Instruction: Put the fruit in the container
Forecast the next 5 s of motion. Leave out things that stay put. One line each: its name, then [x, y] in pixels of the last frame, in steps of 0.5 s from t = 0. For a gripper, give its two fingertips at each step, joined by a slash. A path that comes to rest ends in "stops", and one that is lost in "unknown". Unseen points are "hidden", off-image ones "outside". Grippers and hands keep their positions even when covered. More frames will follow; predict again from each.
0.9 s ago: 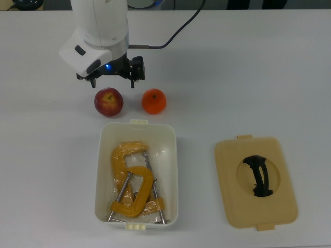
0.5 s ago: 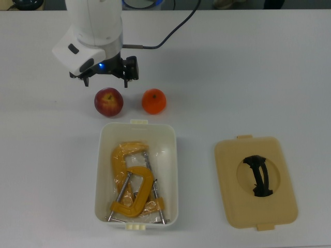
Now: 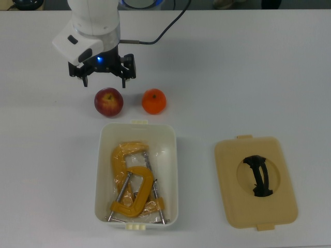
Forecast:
red apple: [109, 102] [109, 102] [108, 102] [107, 101] [109, 106] [122, 143] [122, 163] [124, 158] [128, 154] [130, 154] [131, 154]
gripper: [88, 84]/[122, 85] [95, 96]/[126, 95] [92, 102]/[121, 100] [92, 102]/[119, 101] [93, 97]/[126, 97] [105, 121]/[141, 124] [108, 107]/[143, 109] [126, 92]/[158, 90] [132, 89]/[162, 86] [137, 98]/[165, 93] [141, 104]/[163, 100]

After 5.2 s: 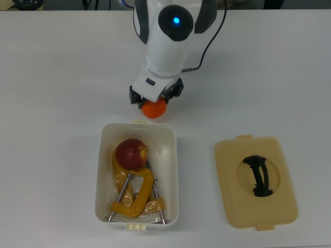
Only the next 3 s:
red apple: [131, 154] [131, 154] [131, 154] [122, 156] stops
orange tangerine: [154, 105] [143, 105] [136, 131] [162, 162] stops
gripper: [141, 106]/[164, 102] [129, 105]/[158, 103] [122, 129]/[152, 129] [112, 117]/[148, 118] [106, 105]/[142, 106] [105, 106]/[140, 107] unknown

